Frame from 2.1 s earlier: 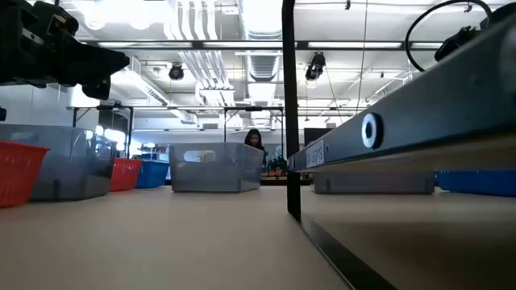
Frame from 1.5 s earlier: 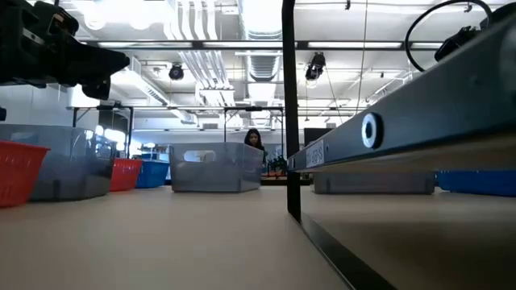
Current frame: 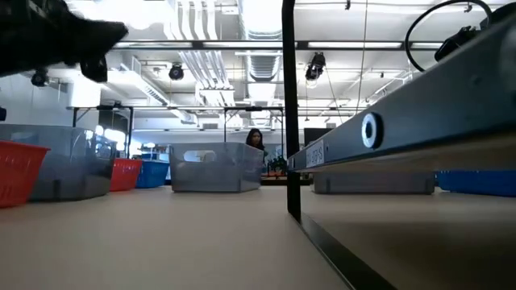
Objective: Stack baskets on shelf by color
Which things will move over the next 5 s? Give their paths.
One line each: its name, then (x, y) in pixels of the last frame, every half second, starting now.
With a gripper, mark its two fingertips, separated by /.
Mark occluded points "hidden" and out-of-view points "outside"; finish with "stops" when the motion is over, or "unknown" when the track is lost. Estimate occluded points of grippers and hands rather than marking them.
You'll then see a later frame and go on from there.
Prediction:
translucent gray plastic bin: (50, 162) (50, 162) (50, 162) (50, 162) (50, 162) (60, 161) (80, 160) (96, 160) (111, 161) (126, 150) (155, 123)
robot's left gripper: (130, 34)/(128, 31) (162, 34)/(162, 32) (176, 63)/(177, 61) (127, 101)/(143, 99) (93, 137)/(119, 142) (95, 159)/(107, 164) (141, 119)/(141, 119) (169, 30)/(169, 30) (147, 123)/(159, 118) (150, 170)/(164, 170) (188, 130)/(188, 130)

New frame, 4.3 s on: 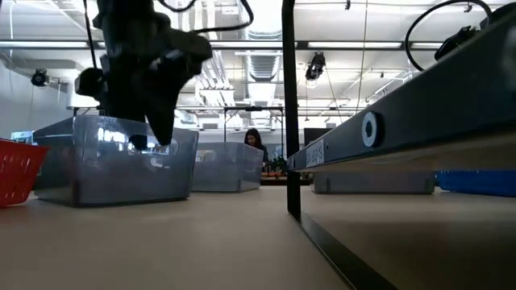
translucent gray plastic bin: (115, 161) (144, 134) (185, 78) (311, 10) (403, 24) (405, 42) (397, 51) (382, 59) (376, 64) stops
robot's left gripper: (144, 151)/(164, 148) (168, 170)/(168, 170) (211, 43)/(211, 43) outside outside outside outside outside outside outside outside

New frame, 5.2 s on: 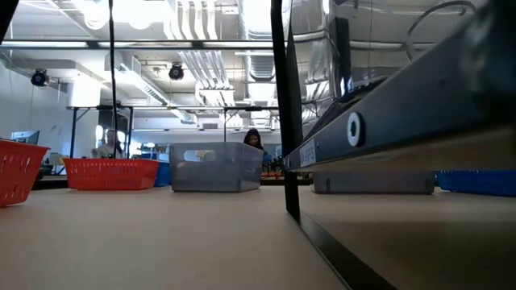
translucent gray plastic bin: (373, 64) (373, 64) (376, 64) (380, 64) (384, 64) (389, 64) stops
robot's left gripper: outside outside outside outside outside (198, 45)/(198, 45) (199, 60)/(199, 60) (216, 78)/(216, 78) (229, 88)/(230, 88) (231, 85)/(231, 85) (232, 84)/(232, 84)
robot's right gripper: (403, 119)/(403, 119) (403, 119)/(403, 119) (403, 119)/(403, 119) (403, 119)/(403, 119) (403, 119)/(403, 119) (400, 74)/(400, 74) (422, 100)/(422, 100) (503, 139)/(495, 140) outside/(505, 163) outside outside

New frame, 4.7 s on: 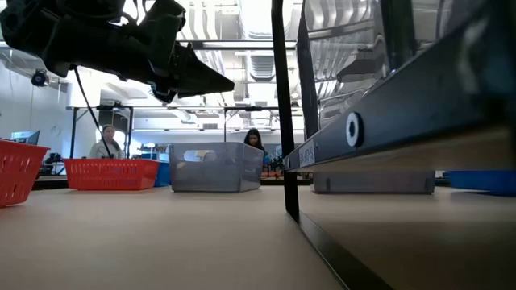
robot's left gripper: (231, 85)/(231, 85) (232, 84)/(232, 84) (234, 80)/(234, 80) (239, 70)/(239, 69) (239, 68)/(239, 68) (239, 69)/(239, 69) stops
robot's right gripper: outside outside outside outside outside outside (389, 84)/(392, 84) (378, 152)/(386, 149) (360, 175)/(365, 173) (363, 145)/(363, 144) (422, 62)/(422, 62)

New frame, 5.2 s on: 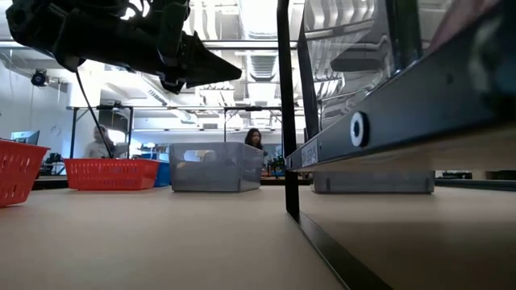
translucent gray plastic bin: (216, 167) (216, 167) (216, 167) (216, 167) (216, 167) (216, 167) (219, 167) (244, 168) (234, 167) (224, 167) (220, 167)
robot's left gripper: (238, 73)/(239, 73) (238, 74)/(238, 74) (237, 71)/(237, 71) (243, 44)/(243, 43) (201, 62)/(201, 62) (241, 117)/(255, 109) (251, 160)/(268, 157) (263, 160)/(263, 160) (191, 159)/(189, 159) (240, 129)/(242, 128) (261, 143)/(274, 140)

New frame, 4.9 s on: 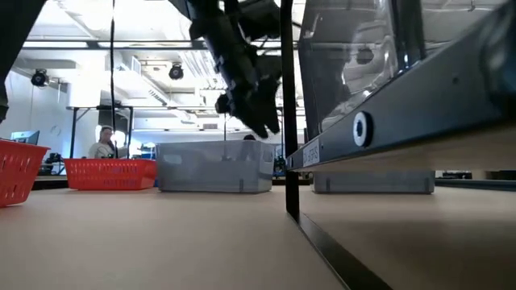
translucent gray plastic bin: (216, 167) (237, 167) (246, 149) (267, 77) hidden (451, 12) (447, 19) (441, 25) (427, 30) (413, 35) (397, 46)
robot's left gripper: (265, 137)/(275, 133) (261, 157)/(269, 157) (239, 153)/(239, 153) (258, 41)/(258, 41) outside outside outside outside outside outside outside

